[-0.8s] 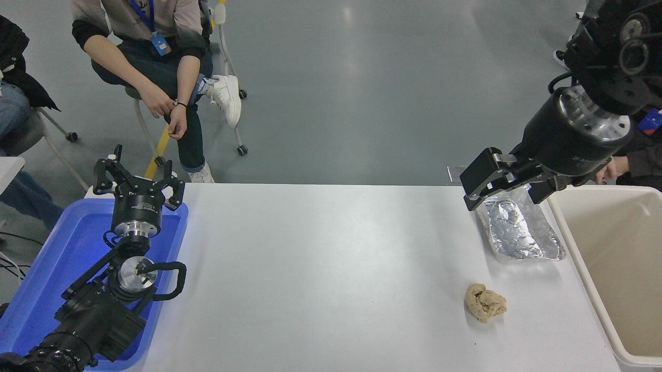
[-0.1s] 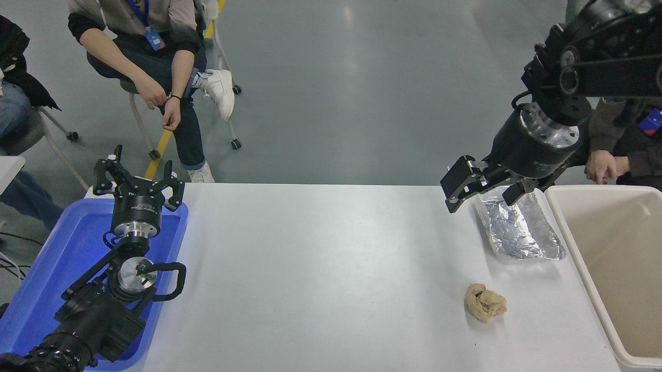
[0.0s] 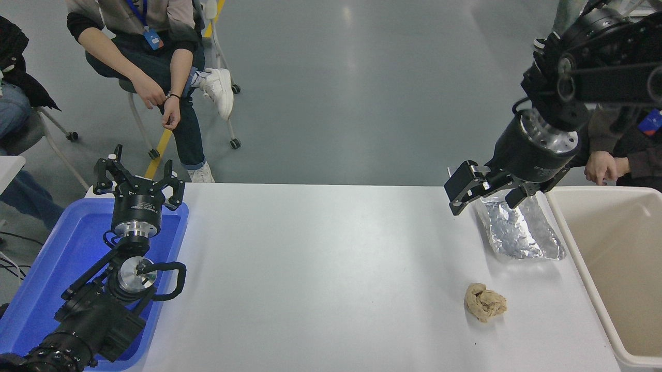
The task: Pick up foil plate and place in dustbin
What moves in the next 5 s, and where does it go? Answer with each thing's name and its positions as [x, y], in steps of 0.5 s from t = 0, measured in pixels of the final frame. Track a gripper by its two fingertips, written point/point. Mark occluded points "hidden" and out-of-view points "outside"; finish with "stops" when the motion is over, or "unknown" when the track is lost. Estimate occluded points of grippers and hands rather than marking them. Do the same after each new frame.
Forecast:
silver foil tray: [517, 221] [517, 221] [517, 221] [517, 221] [516, 221] [513, 219] [515, 217] [521, 203] [526, 176] [524, 143] [562, 139]
robot's right gripper: [460, 209]/[511, 203] [509, 217]/[555, 211] [554, 212]/[600, 204] [532, 216]/[573, 211] [525, 224]/[558, 223] [534, 235]/[558, 235] [545, 240]/[545, 240] [538, 235]/[538, 235] [566, 192]/[566, 192] [570, 147]/[570, 147] [613, 140]/[613, 140]

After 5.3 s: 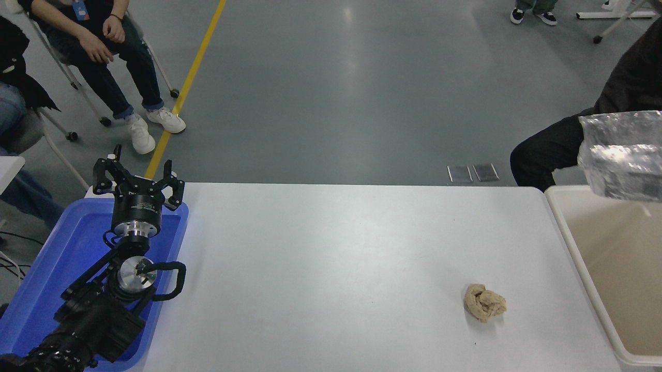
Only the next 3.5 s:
silver foil tray: [629, 156] [653, 189] [640, 234] [604, 295] hidden hidden hidden hidden
robot's right gripper: outside outside outside [641, 265]/outside [612, 232]/[661, 247] [556, 206]/[608, 207] [450, 188]/[506, 184] unknown

